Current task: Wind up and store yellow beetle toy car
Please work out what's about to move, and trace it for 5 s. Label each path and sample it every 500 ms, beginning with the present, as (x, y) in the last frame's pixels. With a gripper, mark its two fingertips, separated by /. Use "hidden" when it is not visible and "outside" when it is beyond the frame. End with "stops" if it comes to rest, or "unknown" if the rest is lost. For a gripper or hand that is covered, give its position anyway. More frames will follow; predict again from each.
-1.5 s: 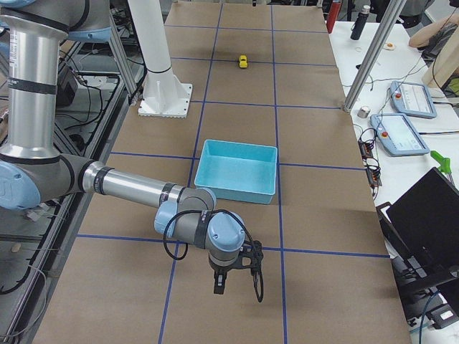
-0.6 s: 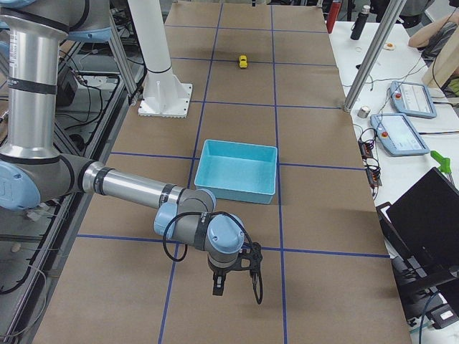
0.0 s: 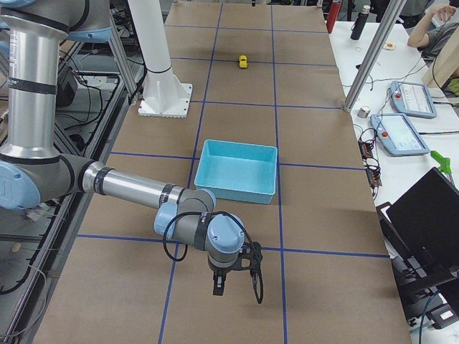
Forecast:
robot's left gripper: (257, 1)/(256, 7) (257, 1)/(257, 6) (258, 1)/(257, 6) (260, 2)/(258, 8) (262, 5)/(260, 11) (263, 14)/(258, 19) (261, 30)/(252, 35) (251, 45)/(240, 50) (252, 47)/(239, 50) (253, 53)/(239, 55) (251, 56)/(238, 57)

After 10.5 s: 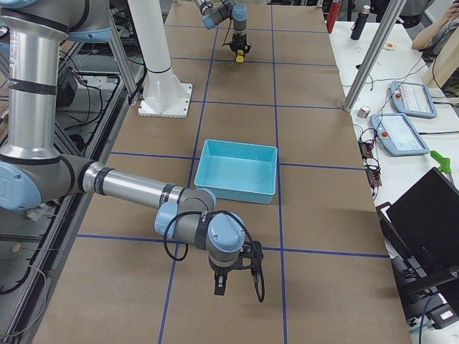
yellow beetle toy car: (240, 56) (238, 55) (237, 54) (236, 52) (236, 51) (235, 50) (235, 50) (234, 52) (226, 79) (219, 106) (213, 125)
robot's left gripper: (246, 58)/(240, 57) (245, 56)/(239, 55) (243, 55)/(237, 54) (243, 54)/(237, 53) (242, 53)/(236, 52) (241, 52)/(235, 51) (241, 52)/(235, 51) (241, 51)/(234, 49) (244, 49)/(231, 47) (245, 47)/(232, 45) (249, 41)/(236, 41)

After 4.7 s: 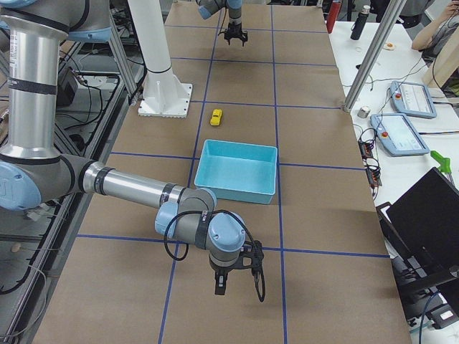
yellow beetle toy car: (216, 117) (212, 130) (208, 143) (208, 143) hidden hidden (208, 143) stops
robot's left gripper: (246, 46)/(233, 44) (252, 37)/(239, 37) (257, 26)/(244, 28) (256, 14)/(249, 20) (256, 6)/(254, 12) outside/(257, 4) outside/(258, 0) stops
robot's right gripper: (222, 258)/(219, 287) (222, 258)/(219, 287) (223, 257)/(221, 286) (230, 233)/(232, 260) (238, 188)/(246, 211) (237, 150)/(252, 168) (231, 137)/(248, 149) (213, 128)/(231, 135) (203, 127)/(222, 129) (203, 135)/(221, 136) (202, 140)/(220, 141)

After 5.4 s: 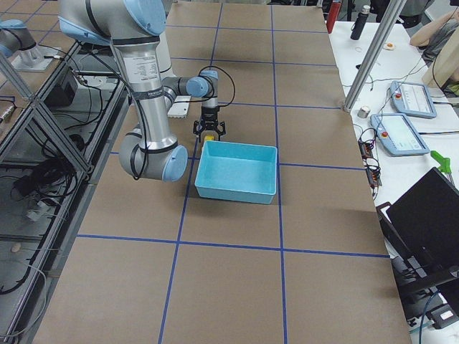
yellow beetle toy car: (208, 143) (208, 143) (208, 142) (220, 136) (233, 133) (235, 148) (235, 162) (225, 166) (216, 171) stops
robot's right gripper: (201, 143)/(219, 143) (201, 145)/(217, 145) (205, 145)/(214, 145) (212, 133)/(221, 134) (230, 135)/(239, 135) (232, 158)/(242, 158) (233, 165)/(243, 165) (232, 164)/(250, 165) (248, 172)/(270, 179) (261, 197)/(282, 214) (264, 205)/(263, 229)

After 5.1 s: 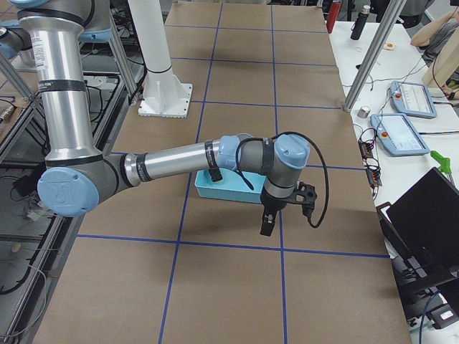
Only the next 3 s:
robot's right gripper: (266, 209)/(263, 233) (266, 223)/(260, 248) (263, 224)/(258, 249) (260, 226)/(255, 251) (260, 226)/(254, 251) (258, 224)/(253, 248) (253, 222)/(248, 246)

